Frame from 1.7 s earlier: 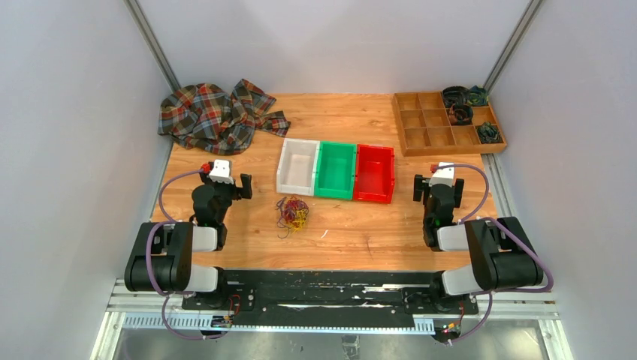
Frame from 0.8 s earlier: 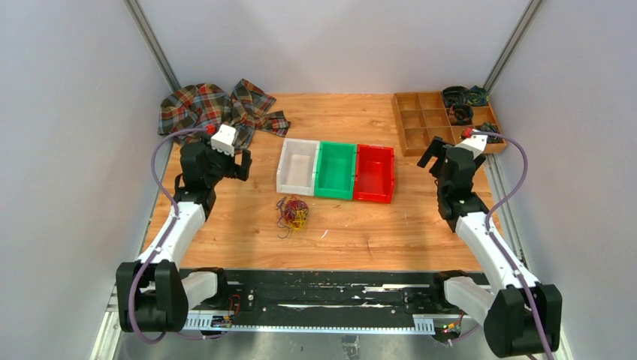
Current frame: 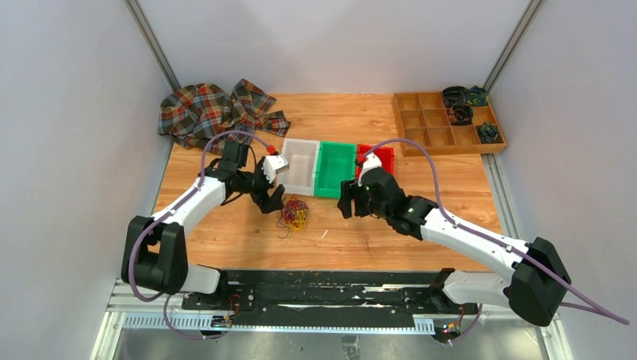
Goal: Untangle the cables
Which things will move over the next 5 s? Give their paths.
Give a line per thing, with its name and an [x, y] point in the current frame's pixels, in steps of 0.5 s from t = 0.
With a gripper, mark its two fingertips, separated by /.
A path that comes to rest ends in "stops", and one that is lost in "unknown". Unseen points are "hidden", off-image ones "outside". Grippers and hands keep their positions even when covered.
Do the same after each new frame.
tangled bundle of yellow and red cables: [293, 213] [293, 213] [293, 215] [290, 220] [289, 225] [291, 227] [288, 223] [291, 225] [287, 236] stops
thin purple cable: [291, 213] [291, 213] [291, 213] [289, 215] [289, 218] [292, 218] [291, 215] [294, 216] [291, 218] [286, 211] [280, 199]
thin purple cable: [293, 212] [293, 212] [293, 214] [290, 219] [290, 223] [292, 225] [289, 221] [293, 225] [289, 237] stops
robot's left gripper: [274, 188]/[284, 207] [283, 197]/[286, 210] [288, 203]/[288, 203] [287, 202]/[287, 202] [289, 193]/[289, 193] [291, 194]/[291, 194] [293, 193]/[293, 193] [292, 187]/[292, 187] [288, 178]/[288, 178] [275, 174]/[275, 174] [267, 139]/[267, 139]
robot's right gripper: [339, 204]/[358, 198] [340, 218]/[354, 212] [336, 216]/[348, 212] [312, 212]/[329, 203] [295, 204]/[312, 194] [289, 197]/[305, 188] [284, 200]/[299, 192] [294, 208]/[310, 203] [311, 218]/[326, 214] [325, 203]/[328, 203] [297, 197]/[309, 190]

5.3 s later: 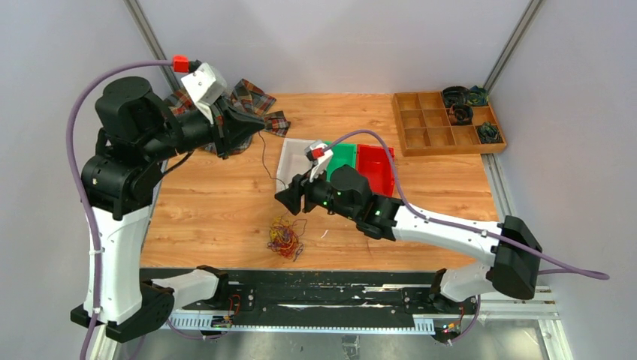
tangled bundle of yellow and red cables: [285, 240] [285, 240] [285, 240] [285, 240] [285, 240] [285, 240] [283, 233] [286, 223] [281, 230] [280, 240] [279, 253]
thin purple cable: [278, 193] [270, 185] [274, 186] [283, 190] [282, 193] [281, 197] [284, 186] [283, 172] [281, 165] [271, 159] [256, 125]
thin purple cable: [288, 242] [288, 242] [288, 242] [288, 242] [288, 242] [288, 242] [285, 235] [288, 225] [283, 232] [282, 242] [282, 254]
robot's left gripper: [265, 123]/[265, 123] [248, 85]/[248, 85] [232, 87]/[232, 87] [257, 178]/[268, 187] [273, 197]/[283, 214] [282, 195]/[282, 195] [277, 167]/[277, 167] [275, 152]/[275, 152] [279, 155]/[279, 155] [272, 140]/[272, 140] [243, 100]/[243, 100]
robot's right gripper: [275, 196]/[287, 187] [266, 209]/[277, 200] [271, 204]/[271, 204] [278, 190]/[279, 190] [271, 183]/[271, 183] [265, 185]/[268, 182] [290, 209]/[306, 196] [279, 204]/[297, 189] [269, 196]/[279, 187] [267, 205]/[272, 201] [281, 219]/[291, 213]

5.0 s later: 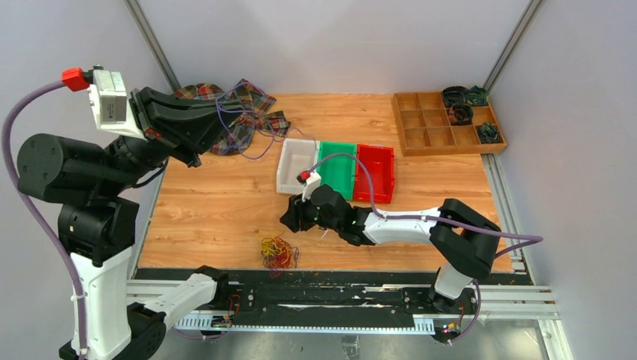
tangled bundle of yellow and red cables: [279, 253] [279, 253] [283, 249] [285, 241] stops
thin purple cable: [256, 125] [263, 125] [264, 127] [268, 140] [280, 140] [289, 130] [296, 127] [300, 159] [300, 170] stops
thin purple cable: [282, 254] [282, 254] [285, 250] [288, 243] stops
robot's left gripper: [244, 101]/[244, 101] [254, 103]/[254, 103] [252, 109]/[252, 109] [260, 117]/[260, 117] [280, 120]/[280, 120] [299, 120]/[299, 120] [294, 117]/[294, 117] [297, 149]/[297, 149] [288, 146]/[297, 154] [285, 168]/[293, 184] [282, 226]/[281, 242]
robot's right gripper: [281, 219]/[290, 214] [273, 242]/[289, 225] [276, 251]/[289, 235] [286, 235]/[303, 217] [319, 192]/[339, 183] [345, 174]/[366, 171] [347, 176]/[366, 174] [349, 178]/[369, 177] [350, 179]/[370, 178] [349, 181]/[368, 179] [347, 184]/[364, 183]

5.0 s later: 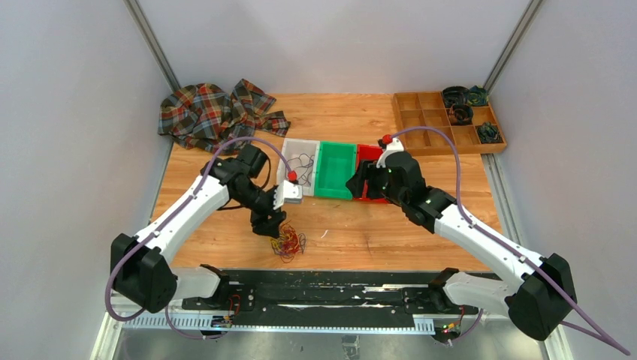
tangled bundle of yellow and red cables: [286, 241] [287, 242] [285, 230] [284, 219] [283, 213] [288, 213] [289, 210] [286, 215] [289, 198] [278, 205] [272, 219]
thin purple cable: [290, 242] [290, 242] [289, 231] [288, 220] [287, 214] [292, 214] [293, 207] [292, 205] [292, 189] [282, 188] [278, 195]
robot's left gripper: [281, 221]/[280, 237] [285, 234]/[284, 244] [282, 236]/[282, 237] [285, 206]/[285, 206] [285, 191]/[285, 191] [287, 191]/[287, 191] [290, 189]/[290, 189] [291, 173]/[291, 173] [282, 144]/[282, 144] [284, 152]/[284, 152] [285, 163]/[285, 163]
robot's right gripper: [347, 183]/[365, 182] [346, 187]/[361, 186] [348, 189]/[360, 188] [332, 192]/[351, 187] [294, 197]/[312, 184] [285, 197]/[303, 184] [278, 189]/[295, 179] [283, 194]/[299, 187] [296, 209]/[313, 203] [301, 196]/[317, 189] [308, 176]/[325, 168]

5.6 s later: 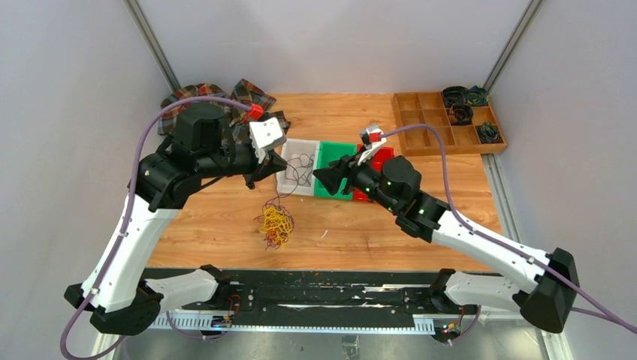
tangled bundle of yellow and red cables: [276, 225] [289, 190] [284, 209] [283, 207] [280, 206] [285, 217] [295, 231] [297, 234] stops
thin purple cable: [281, 200] [293, 178] [291, 193] [291, 194] [287, 194] [290, 185] [286, 160] [263, 128] [226, 122] [230, 127] [269, 117]
robot's left gripper: [287, 166]/[287, 166] [284, 160]/[284, 160] [285, 162]/[285, 162] [291, 166]/[291, 166] [293, 164]/[293, 164] [291, 150]/[291, 150] [274, 110]/[274, 110] [236, 54]/[236, 54] outside [206, 34]/[206, 34] [248, 59]/[248, 59]
robot's right gripper: [314, 171]/[328, 163] [299, 187]/[308, 178] [274, 187]/[283, 178] [274, 182]/[285, 175] [269, 185]/[278, 179] [276, 195]/[283, 191] [289, 213]/[296, 209] [292, 219]/[299, 215] [294, 224]/[302, 220] [291, 219]/[305, 212] [296, 201]/[311, 195]

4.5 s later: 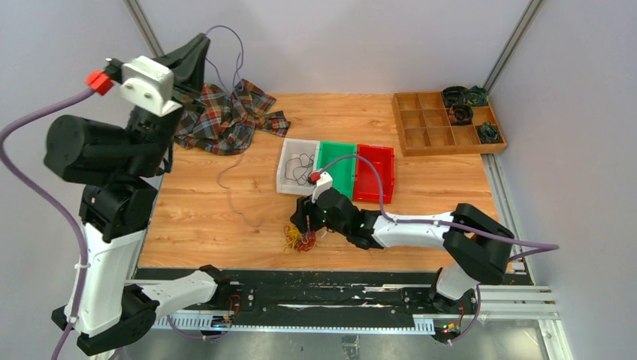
thin purple cable: [233, 127] [269, 117] [285, 127] [293, 118] [295, 112] [300, 133] [301, 159] [300, 167] stops
robot's left gripper: [207, 35]/[207, 35] [249, 59]/[249, 59] [279, 71]/[279, 71] [284, 61]/[284, 61] [288, 46]/[288, 46] [301, 80]/[301, 80] [310, 121]/[310, 121] [304, 138]/[304, 138] [301, 150]/[301, 150] [296, 127]/[306, 143] [290, 150]/[299, 173]
robot's right gripper: [291, 219]/[305, 212] [297, 200]/[312, 194] [331, 197]/[346, 193] [336, 201]/[351, 198] [340, 200]/[355, 197] [343, 203]/[358, 200] stops

